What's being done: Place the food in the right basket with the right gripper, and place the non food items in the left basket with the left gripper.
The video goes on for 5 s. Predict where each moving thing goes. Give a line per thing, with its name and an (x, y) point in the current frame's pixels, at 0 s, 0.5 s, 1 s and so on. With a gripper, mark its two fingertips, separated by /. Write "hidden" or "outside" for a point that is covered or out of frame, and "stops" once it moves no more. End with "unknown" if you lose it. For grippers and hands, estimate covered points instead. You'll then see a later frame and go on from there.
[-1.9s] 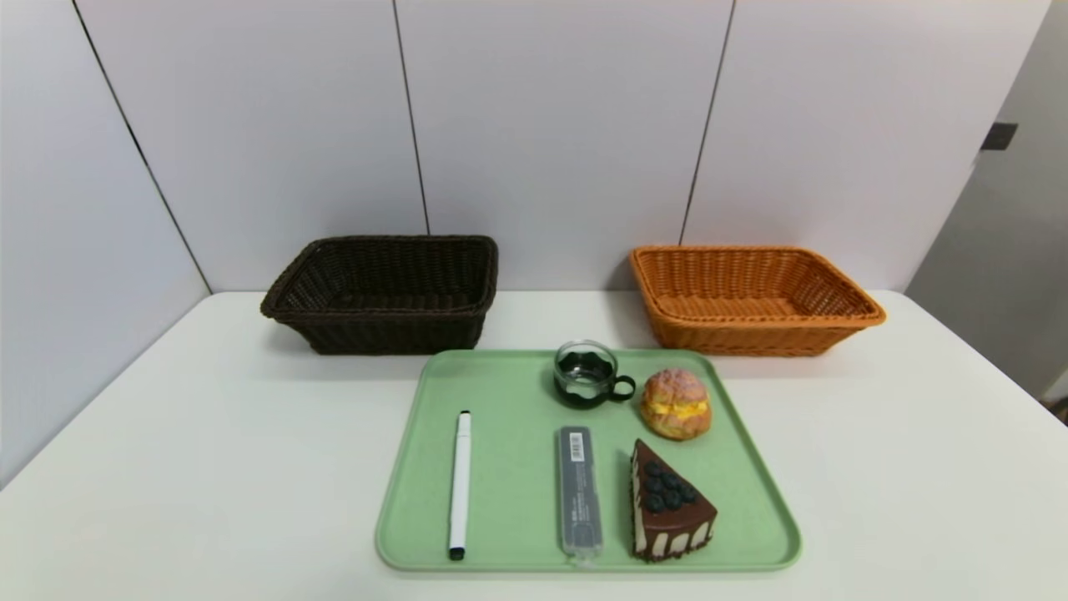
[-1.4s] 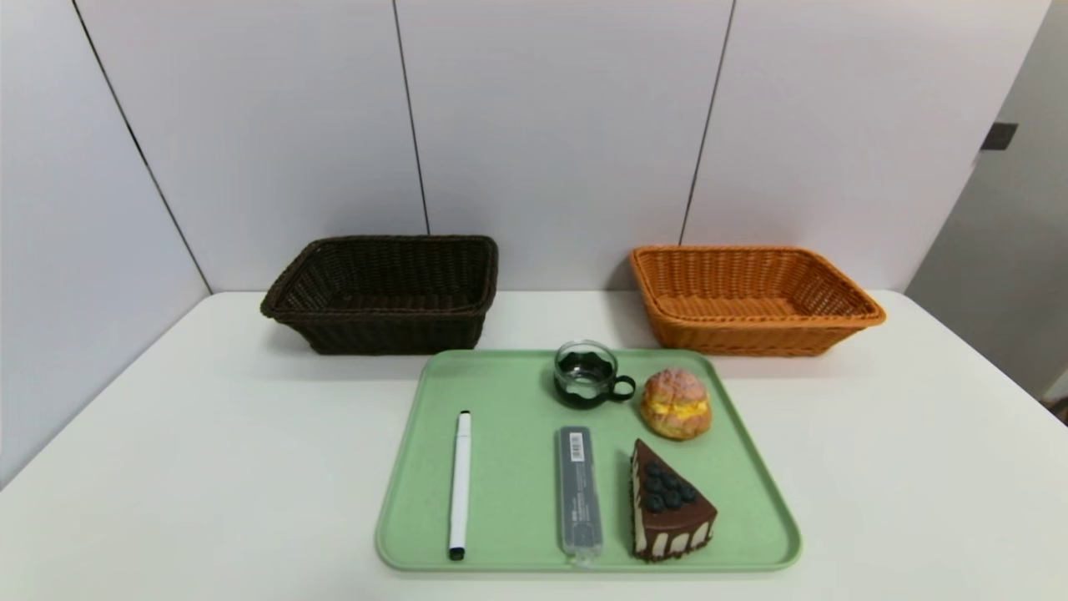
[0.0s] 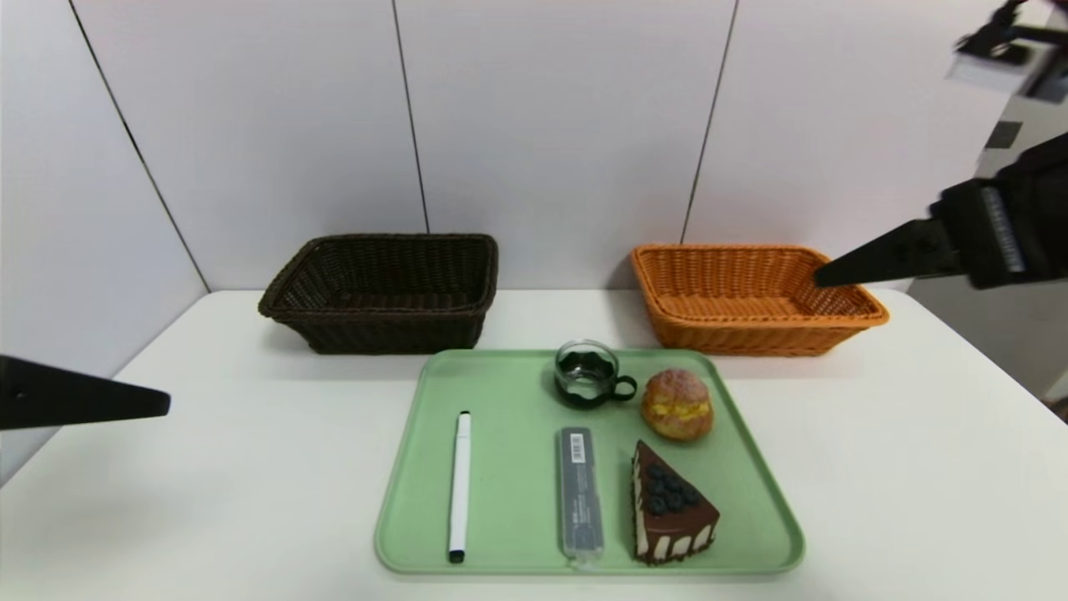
chocolate cake slice: (671, 504) (671, 504) (671, 504) (671, 504) (672, 505) (675, 501) (671, 442) (677, 308) (700, 264) (710, 275) (709, 285)
robot's left gripper: (66, 411)/(150, 401) (214, 379)/(297, 373) (272, 401)/(354, 393) (275, 403)/(357, 396) (274, 403)/(356, 395) (273, 407)/(355, 400) (270, 409)/(353, 401) (271, 409)/(354, 402) (271, 421)/(354, 414) (273, 420)/(355, 412) (280, 412)/(361, 405)
robot's right gripper: (839, 274)/(929, 264) (677, 411)/(768, 379) (648, 486)/(737, 449) (617, 507)/(707, 478) (624, 513)/(709, 486) (650, 506)/(683, 495) (641, 460)/(669, 454) (654, 270)/(679, 279) (705, 240)/(724, 253) (714, 261)/(736, 278) (703, 259)/(742, 290)

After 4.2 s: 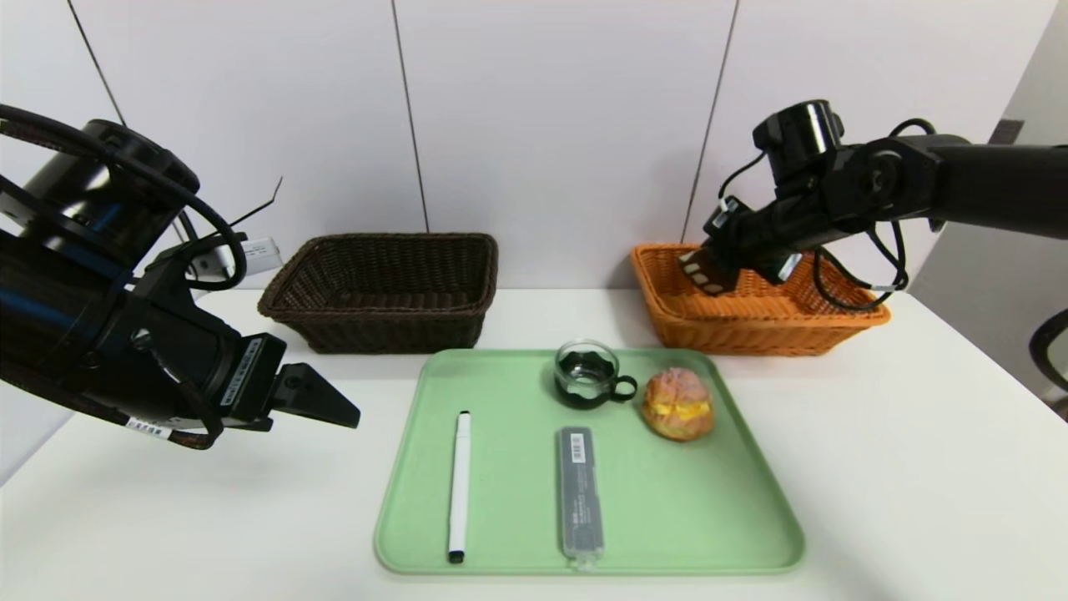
chocolate cake slice: (711, 269) (709, 279) (708, 290) (708, 294) (708, 294) hidden hidden hidden hidden hidden hidden
robot's left gripper: (270, 423)/(354, 416) (278, 411)/(359, 403) (280, 413)/(361, 405) (280, 416)/(361, 408) (271, 422)/(352, 415) (262, 434)/(344, 428) (263, 436)/(344, 431) stops
robot's right gripper: (712, 248)/(729, 261) (709, 265)/(740, 290) (704, 236)/(744, 271) (709, 223)/(769, 259) (703, 273)/(786, 308) (673, 344)/(766, 378) (656, 367)/(744, 404) (654, 380)/(737, 417) (648, 385)/(729, 421) (657, 395)/(715, 421) (667, 397)/(704, 414)

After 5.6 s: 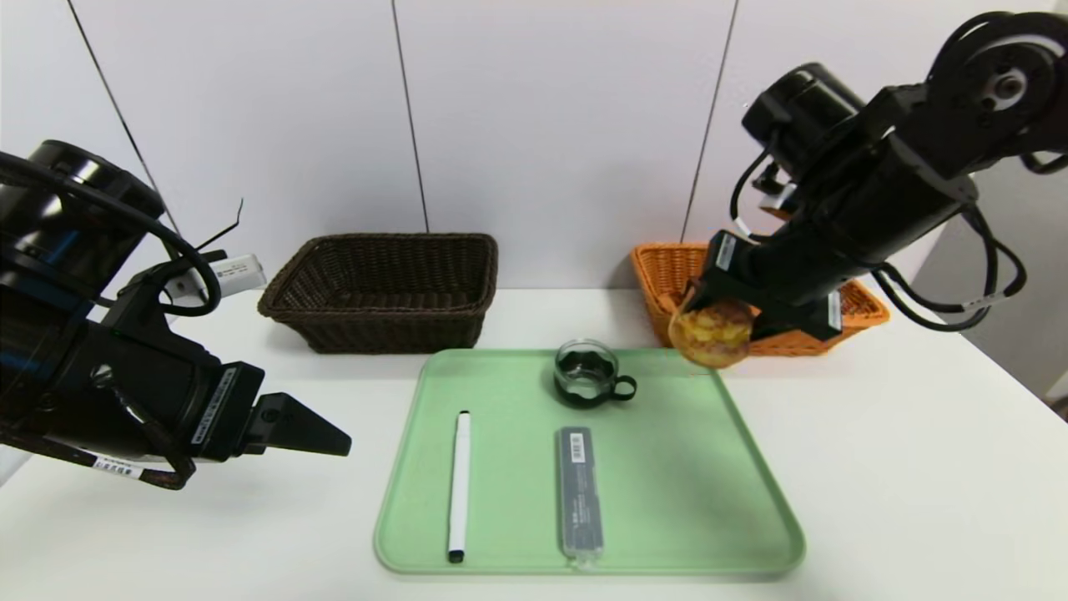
cream puff: (711, 329) (788, 264) (803, 260) (791, 277) (779, 292) (769, 294) stops
robot's left gripper: (264, 446)/(344, 442) (264, 448)/(344, 444) (268, 448)/(349, 444) (267, 449)/(348, 445) (266, 448)/(347, 445) (262, 438)/(344, 435) (259, 409)/(340, 406) (255, 409)/(339, 396) (289, 404)/(394, 403) (374, 408)/(486, 404) (415, 441)/(519, 447)
robot's right gripper: (691, 326)/(731, 346) (777, 225)/(808, 248) (791, 251)/(818, 271) (772, 277)/(797, 295) (766, 278)/(813, 307) (765, 260)/(820, 294) (753, 217)/(822, 257) (717, 237)/(803, 295) (780, 348)/(893, 393) (894, 395)/(1027, 434) (923, 397)/(1057, 427)

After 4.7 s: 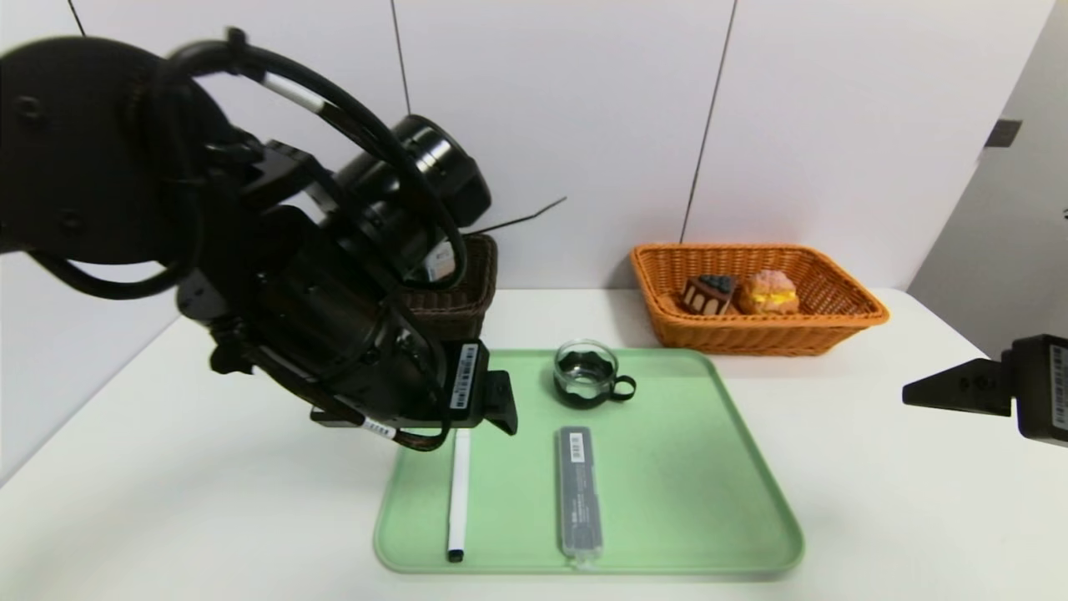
white marker pen: (461, 486) (461, 486) (461, 486) (461, 486) (461, 486) (461, 486) (461, 486) (464, 486) (477, 430) (496, 326) (486, 264)
robot's left gripper: (402, 424)/(510, 425) (417, 446)/(517, 452) (427, 457)/(521, 462) (430, 446)/(520, 447) (430, 447)/(521, 446) (431, 453)/(520, 452) (432, 456)/(520, 455) (455, 464)/(494, 464) (470, 460)/(477, 460) (521, 359)/(528, 357) (430, 177)/(436, 173)
robot's right gripper: (913, 400)/(1047, 427) (921, 380)/(1051, 415) (902, 371)/(1020, 414) (886, 390)/(999, 412) (844, 398)/(934, 380) (847, 394)/(938, 382) (845, 395)/(936, 382) (845, 395)/(935, 383) (847, 396)/(937, 383) (853, 403)/(945, 390) (857, 405)/(949, 392)

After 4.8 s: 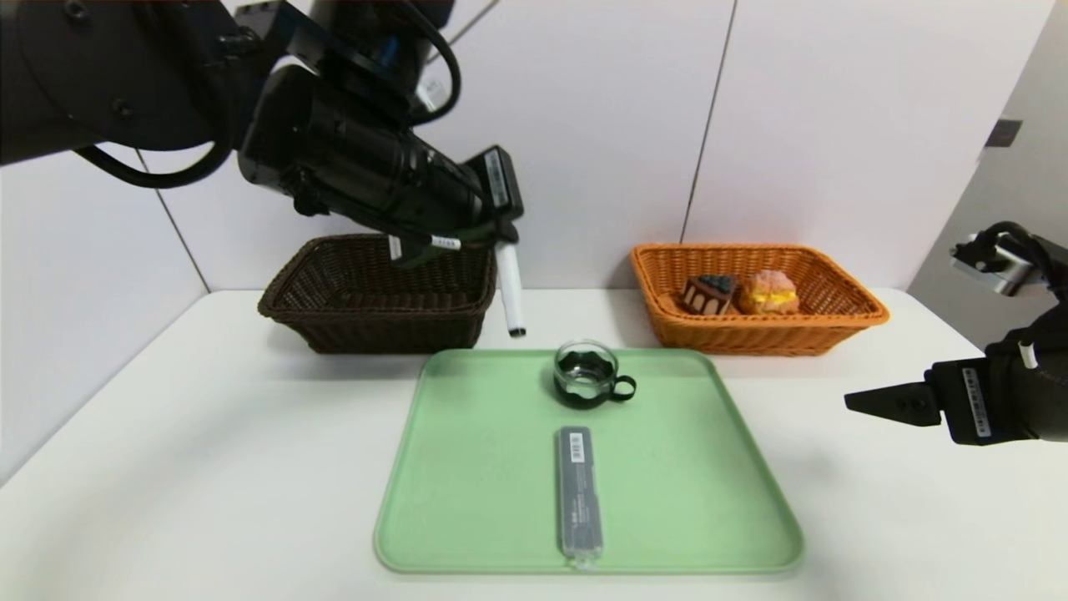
white marker pen: (507, 264) (454, 265) (400, 266) (358, 269) (361, 278) (360, 292) (357, 309) stops
robot's left gripper: (498, 234)/(504, 230) (356, 182)/(361, 179) (350, 229)/(354, 226) (349, 253)/(353, 250) (352, 261)/(356, 258) (354, 275)/(361, 271) (339, 282)/(375, 260) (387, 232)/(448, 203) (501, 287)/(590, 281) (530, 365)/(618, 381) (530, 367)/(615, 376)
robot's right gripper: (856, 404)/(948, 391) (857, 407)/(949, 394) (855, 407)/(948, 395) (858, 411)/(951, 398) (867, 420)/(960, 406) (871, 426)/(965, 412) (872, 426)/(967, 412) (870, 433)/(965, 419) (871, 442)/(966, 428) (872, 447)/(968, 435) (875, 455)/(971, 442)

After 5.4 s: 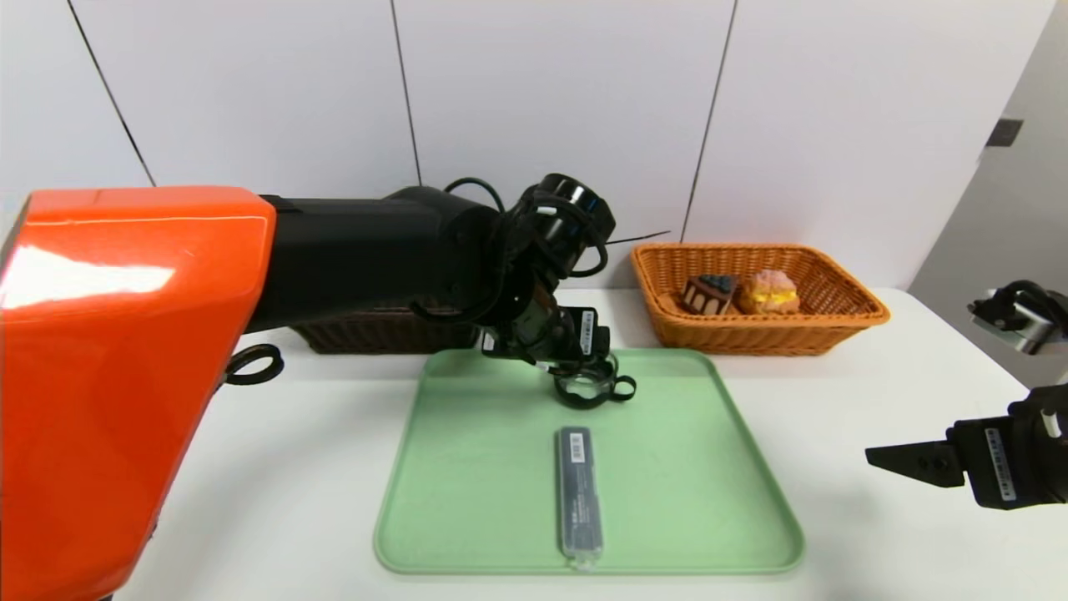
glass cup with black handle: (589, 374) (589, 374) (589, 374) (588, 372) (585, 362) (582, 325) (543, 239) (434, 217) (397, 250) (392, 273) (389, 284)
robot's left gripper: (520, 347)/(599, 351) (515, 362)/(589, 368) (515, 363)/(587, 369) (533, 359)/(579, 362) (554, 363)/(558, 363) (555, 331)/(559, 332) (509, 237)/(513, 236) (394, 219)/(398, 217) (373, 268)/(377, 266) (365, 285)/(368, 284) (363, 298)/(367, 296)
robot's right gripper: (875, 459)/(971, 445) (878, 456)/(974, 443) (879, 460)/(975, 447) (882, 465)/(979, 451) (882, 470)/(978, 456) (883, 484)/(979, 468) stops

